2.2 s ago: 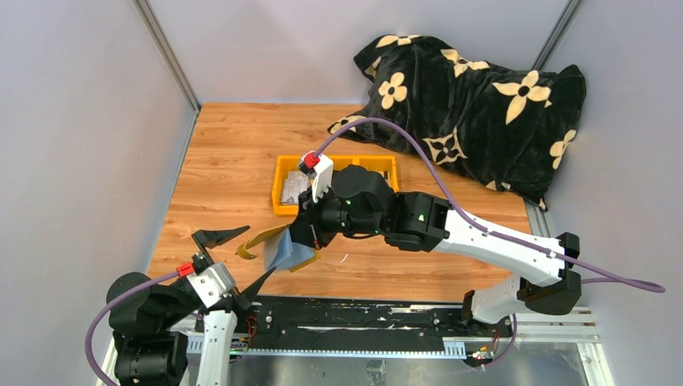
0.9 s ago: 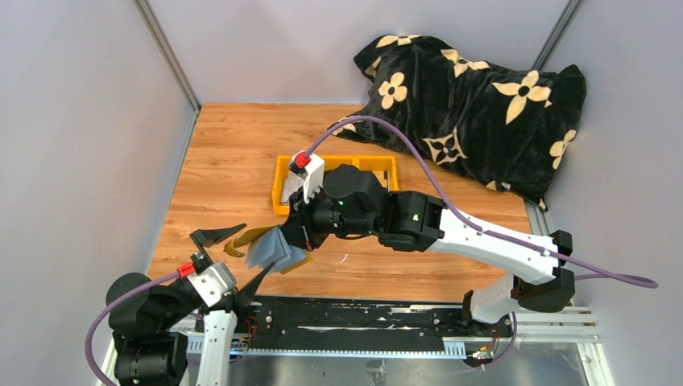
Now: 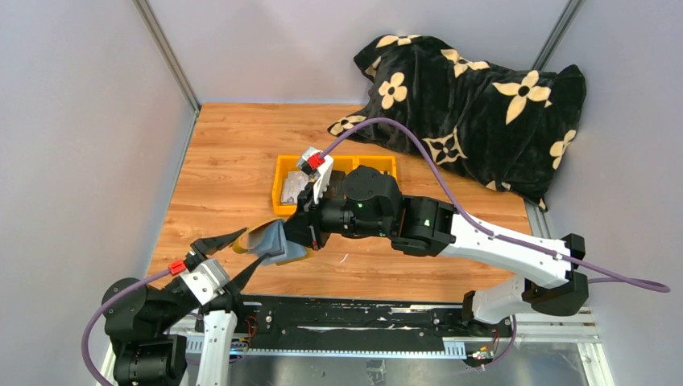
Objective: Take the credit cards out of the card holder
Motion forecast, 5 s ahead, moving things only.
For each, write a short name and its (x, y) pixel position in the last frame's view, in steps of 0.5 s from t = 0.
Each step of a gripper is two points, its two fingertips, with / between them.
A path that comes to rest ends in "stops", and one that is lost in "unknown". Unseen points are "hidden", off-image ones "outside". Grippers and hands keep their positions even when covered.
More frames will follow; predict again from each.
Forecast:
yellow card holder with grey sleeves: (274, 242) (279, 253) (278, 273) (277, 274) (277, 261) (277, 248) (277, 242) (276, 241) (274, 241) (266, 240) (269, 244)
robot's left gripper: (250, 229)/(267, 250) (254, 232)/(269, 254) (234, 214)/(248, 225) (233, 212)/(249, 225) (246, 217)/(275, 257) (249, 222)/(276, 262) (248, 219)/(275, 258) (250, 220)/(275, 257) (251, 224)/(275, 261) (244, 218)/(270, 251) (233, 212)/(261, 241)
robot's right gripper: (276, 235)/(276, 235) (282, 242)/(282, 241) (286, 266)/(286, 265) (288, 280)/(288, 280) (296, 253)/(296, 253) (281, 233)/(282, 233) (279, 235)/(279, 235) (277, 234)/(277, 234) (277, 232)/(277, 232) (270, 232)/(271, 232) (277, 246)/(277, 246)

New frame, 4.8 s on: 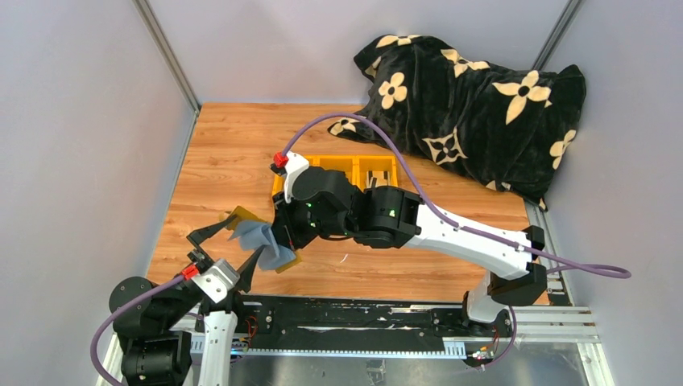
yellow card holder with grey sleeves: (263, 240) (273, 249) (277, 259) (284, 270) (286, 274) (288, 265) stops
robot's left gripper: (236, 214)/(264, 243) (232, 212)/(260, 240) (248, 223)/(272, 257) (267, 227)/(282, 266) (271, 225)/(284, 264) (280, 253)/(280, 253) stops
robot's right gripper: (269, 237)/(270, 237) (278, 247)/(278, 246) (285, 265)/(286, 265) (293, 275)/(293, 274) (296, 273)/(296, 272) (303, 270)/(304, 259) (335, 290)/(333, 257) (314, 282)/(314, 272) (328, 284)/(326, 275) (324, 287)/(323, 270) (326, 293)/(324, 268)

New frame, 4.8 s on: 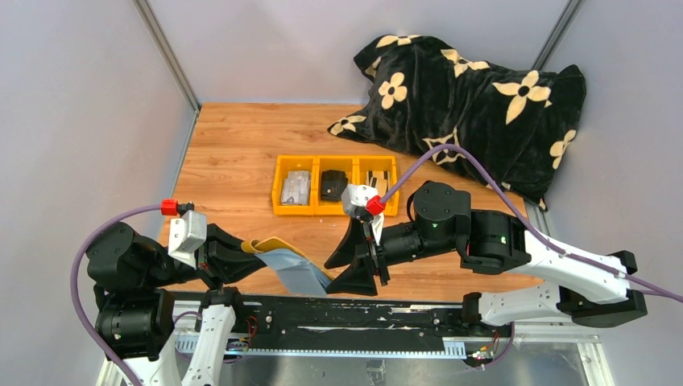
yellow card holder with grey sleeves: (291, 265) (289, 262) (285, 258) (294, 247) (293, 244) (288, 243) (284, 242) (284, 235) (281, 227) stops
robot's left gripper: (277, 257)/(277, 257) (277, 256)/(277, 256) (277, 256)/(277, 256) (272, 232)/(280, 278) (260, 232)/(280, 273) (271, 252)/(272, 254) (272, 247)/(273, 249) (272, 244)/(272, 245) (271, 238)/(271, 239) (270, 237)/(271, 238) (269, 231)/(270, 232)
robot's right gripper: (325, 289)/(324, 268) (323, 286)/(322, 277) (313, 274)/(314, 261) (308, 257)/(309, 253) (293, 265)/(294, 261) (293, 276)/(295, 259) (317, 273)/(317, 258) (317, 260)/(318, 250) (313, 247)/(314, 242) (311, 238)/(313, 232) (305, 242)/(309, 230)

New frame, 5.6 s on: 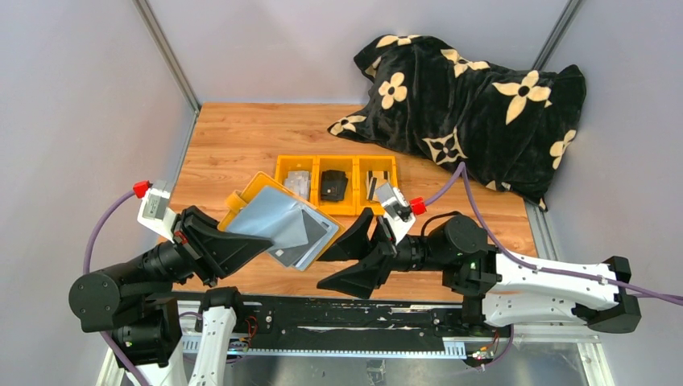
yellow card holder with grey sleeves: (280, 222) (279, 221) (279, 220) (279, 217) (276, 208) (298, 193) hidden hidden (292, 228) stops
robot's left gripper: (271, 236)/(271, 236) (270, 237)/(270, 237) (270, 237)/(270, 237) (270, 234)/(270, 234) (266, 217)/(276, 241) (227, 201)/(262, 225) (234, 207)/(267, 233) (249, 204)/(274, 224) (248, 205)/(273, 223) (257, 211)/(274, 235) (265, 221)/(272, 239)
robot's right gripper: (317, 282)/(312, 258) (307, 261)/(305, 246) (301, 252)/(301, 247) (298, 244)/(298, 239) (297, 235)/(297, 235) (326, 214)/(326, 213) (342, 214)/(343, 214) (320, 223)/(321, 222) (314, 242)/(315, 241) (323, 242)/(323, 242) (320, 245)/(320, 244)

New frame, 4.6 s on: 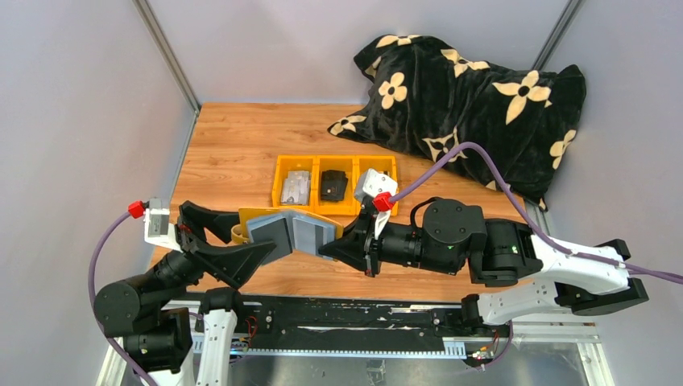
yellow card holder with grey sleeves: (288, 235) (290, 229) (288, 228) (289, 227) (292, 239) (292, 254) (289, 257) (285, 256) (284, 253) (286, 249) (289, 246)
robot's left gripper: (259, 212)/(274, 238) (262, 221)/(268, 232) (263, 225)/(266, 231) (265, 232)/(265, 232) (269, 245)/(269, 245) (273, 258)/(273, 258) (269, 242)/(278, 263) (268, 238)/(280, 266) (269, 242)/(277, 258) (264, 240)/(271, 253) (270, 237)/(271, 238)
robot's right gripper: (320, 244)/(321, 244) (320, 245)/(320, 245) (317, 248)/(317, 247) (314, 251)/(318, 241) (326, 245)/(339, 210) (302, 264)/(303, 250) (307, 265)/(307, 263) (292, 262)/(292, 260) (293, 261)/(294, 259) stops

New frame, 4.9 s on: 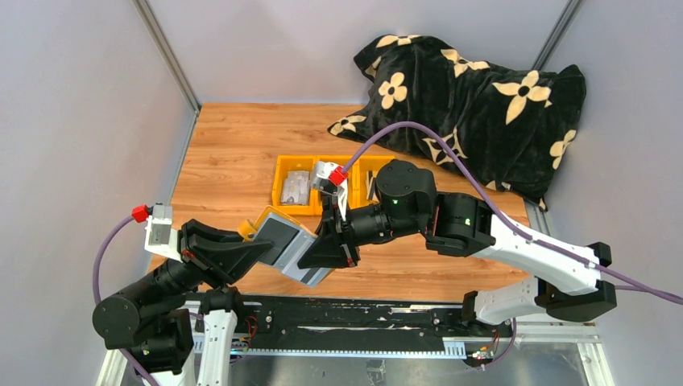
yellow card holder with grey sleeves: (289, 246) (289, 246) (288, 243) (288, 229) (276, 210) (275, 212) stops
robot's left gripper: (270, 235)/(271, 238) (270, 236)/(270, 239) (269, 235)/(269, 236) (266, 222)/(266, 222) (257, 206)/(257, 206) (261, 208)/(261, 208) (260, 208)/(260, 208) (261, 211)/(261, 211) stops
robot's right gripper: (298, 264)/(298, 262) (298, 264)/(298, 262) (296, 264)/(296, 262) (319, 220)/(329, 196) (296, 227)/(304, 211) (275, 230)/(281, 218) (262, 223)/(264, 218) (267, 222)/(267, 222) (274, 226)/(274, 226) stops

